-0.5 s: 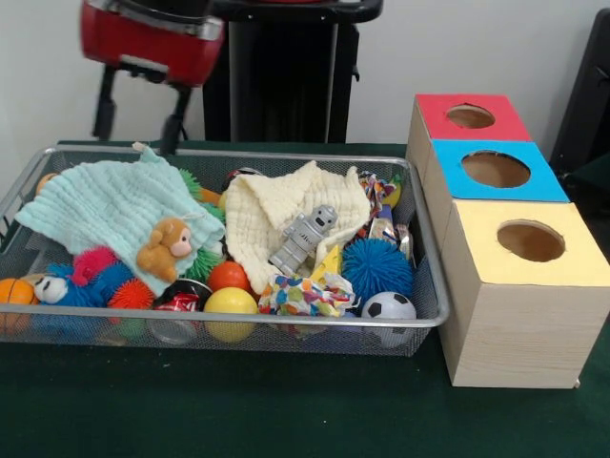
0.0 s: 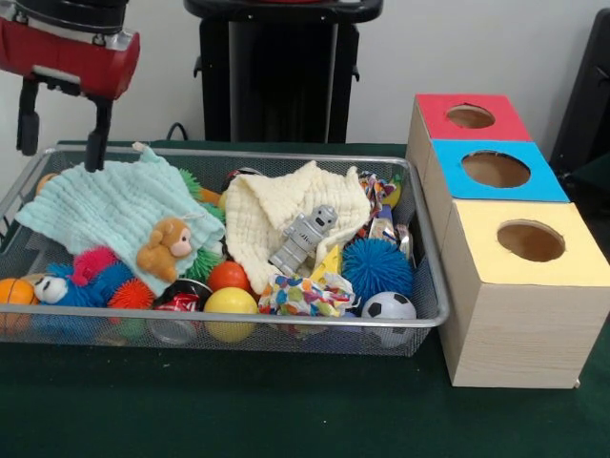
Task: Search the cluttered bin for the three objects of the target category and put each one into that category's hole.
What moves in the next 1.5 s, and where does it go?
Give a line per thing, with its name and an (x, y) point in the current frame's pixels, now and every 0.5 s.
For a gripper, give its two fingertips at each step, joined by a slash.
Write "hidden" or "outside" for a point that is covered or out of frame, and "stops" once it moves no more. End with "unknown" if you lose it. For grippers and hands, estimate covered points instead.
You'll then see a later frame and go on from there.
gripper: (74, 165)/(25, 153) (117, 180)/(71, 173) (177, 183)/(135, 179) (215, 182)/(175, 180)

